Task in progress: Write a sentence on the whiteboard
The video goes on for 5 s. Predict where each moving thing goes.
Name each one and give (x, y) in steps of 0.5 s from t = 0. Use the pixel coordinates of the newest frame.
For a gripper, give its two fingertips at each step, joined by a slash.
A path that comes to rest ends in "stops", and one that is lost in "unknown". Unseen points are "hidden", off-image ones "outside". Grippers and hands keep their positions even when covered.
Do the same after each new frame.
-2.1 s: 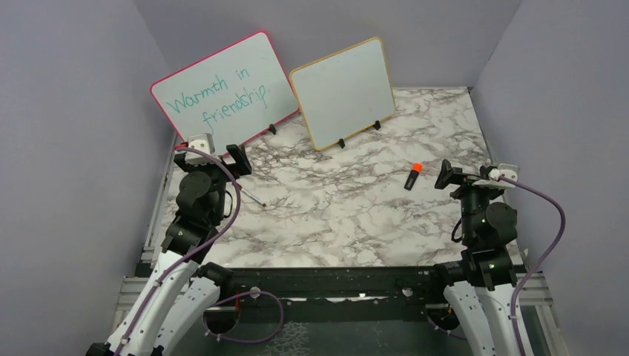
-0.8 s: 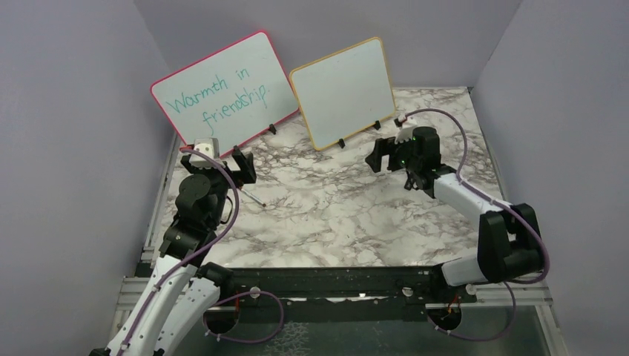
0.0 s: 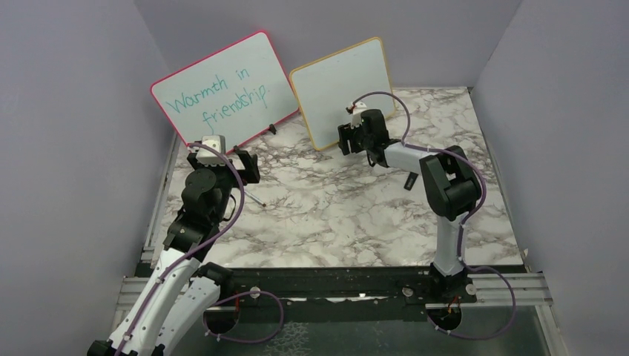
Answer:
yellow-framed whiteboard: (344, 93) (344, 94) (345, 103) (344, 129) (340, 148) (341, 155) stops
robot's left gripper: (222, 155)/(254, 154) (222, 155)/(254, 154) (222, 155)/(254, 154) (220, 156)/(252, 155) (215, 157)/(248, 154) (214, 157)/(246, 154) (210, 160)/(242, 154) (220, 168)/(250, 160) (227, 189)/(252, 175) (233, 193)/(253, 181) (237, 195)/(252, 186)
robot's right gripper: (339, 145)/(353, 139) (339, 143)/(345, 141) (341, 152)/(344, 151) (337, 182)/(340, 181) (331, 202)/(334, 201) (334, 209)/(337, 208) (332, 208)/(351, 202) (352, 192)/(381, 187) (369, 180)/(401, 179) (368, 177)/(400, 176) (366, 172)/(398, 170)

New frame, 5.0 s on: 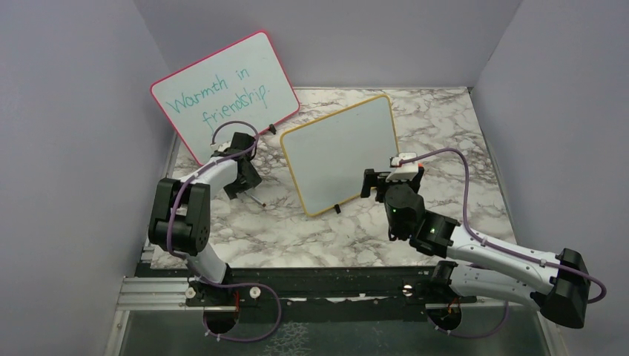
thin white marker: (251, 196) (251, 196) (249, 194) (253, 183) (282, 175) (308, 170) (313, 167) (317, 173) (324, 180) (328, 186) (326, 195)
red-brown marker cap: hidden hidden hidden (241, 162) (270, 154) (297, 151) (300, 148) (303, 157) (309, 167) (312, 177) (310, 187)
robot's left gripper: (237, 195)/(252, 186) (241, 191)/(246, 189) (241, 191)/(241, 190) (248, 171)/(248, 171) (277, 163)/(277, 163) (302, 159)/(302, 159) (306, 157)/(306, 156) (289, 167)/(309, 159) (272, 159)/(301, 165) (281, 158)/(303, 186) (304, 171)/(310, 199)
robot's right gripper: (366, 171)/(398, 170) (368, 171)/(397, 170) (363, 177)/(390, 173) (340, 186)/(360, 177) (321, 188)/(336, 178) (311, 182)/(323, 174) (313, 179)/(315, 178) (319, 184)/(320, 183) (325, 193)/(327, 191) (336, 198)/(338, 196) (336, 205)/(337, 203)

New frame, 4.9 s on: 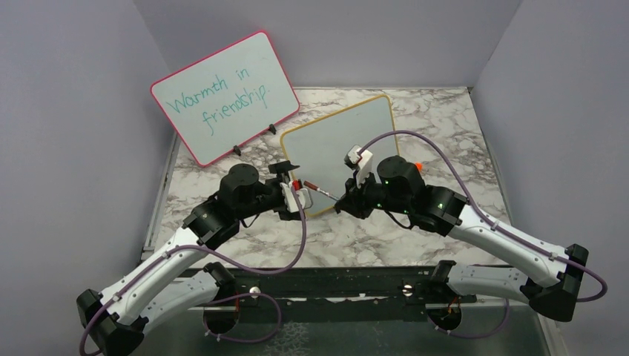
thin white marker: (326, 194) (324, 198) (323, 199) (319, 197) (319, 197) (320, 201) (321, 202) (322, 202) (326, 201) (341, 198) (358, 186)
robot's left gripper: (301, 168)/(309, 199) (311, 181)/(313, 197) (312, 192)/(312, 196) (312, 194)/(312, 197) (311, 196)/(312, 199) (311, 197)/(311, 200) (312, 198)/(312, 201) (313, 197)/(313, 200) (313, 196)/(314, 199) (298, 193)/(298, 195) (276, 174)/(277, 175)
robot's right gripper: (336, 204)/(338, 202) (334, 208)/(336, 206) (334, 208)/(335, 206) (327, 205)/(331, 201) (323, 198)/(330, 191) (322, 199)/(328, 194) (323, 201)/(327, 198) (324, 201)/(326, 199) (327, 201)/(328, 200) (344, 201)/(345, 200) (364, 186)/(366, 185)

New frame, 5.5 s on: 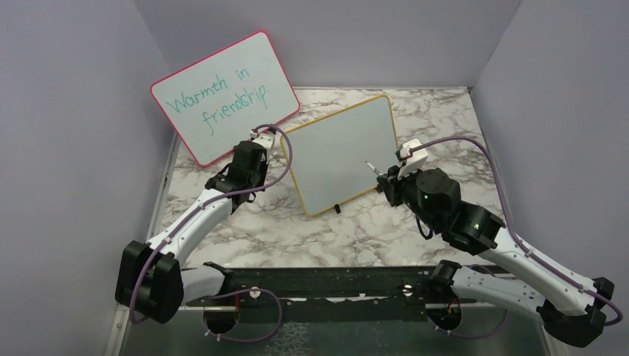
thin white marker: (376, 173) (379, 172) (381, 171) (378, 173) (372, 176) (365, 177) (358, 178) (350, 177) (346, 174) (339, 167) (331, 169)
robot's left gripper: (256, 176)/(258, 177) (250, 186)/(254, 186) (238, 183)/(264, 184) (237, 157)/(265, 156) (249, 132)/(273, 132) (274, 127)/(284, 129) (284, 131)/(290, 132) (288, 132)/(291, 133) (293, 137)/(294, 137) (296, 142)/(296, 143) (302, 145)/(303, 145)
robot's right gripper: (380, 176)/(382, 175) (383, 175)/(386, 174) (384, 175)/(387, 174) (381, 176)/(384, 175) (374, 179)/(377, 177) (367, 180)/(370, 178) (360, 180)/(363, 179) (353, 179)/(355, 178) (348, 177)/(350, 175) (341, 170)/(343, 168) (331, 172)/(333, 170)

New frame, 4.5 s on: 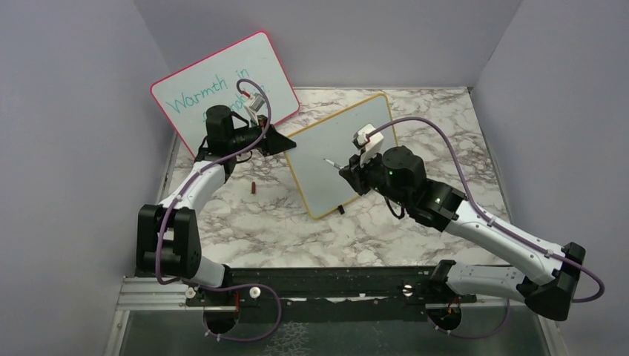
thin white marker: (339, 167) (331, 169) (325, 172) (323, 172) hidden hidden hidden hidden hidden hidden hidden
robot's right gripper: (341, 170)/(343, 168) (331, 171)/(333, 170) (324, 175)/(326, 173) (323, 175)/(326, 173) (317, 175)/(319, 173) (312, 165)/(315, 163) (311, 167)/(313, 165) (311, 168)/(314, 166) (312, 168)/(314, 166) (315, 171)/(317, 169) (320, 173)/(322, 171)

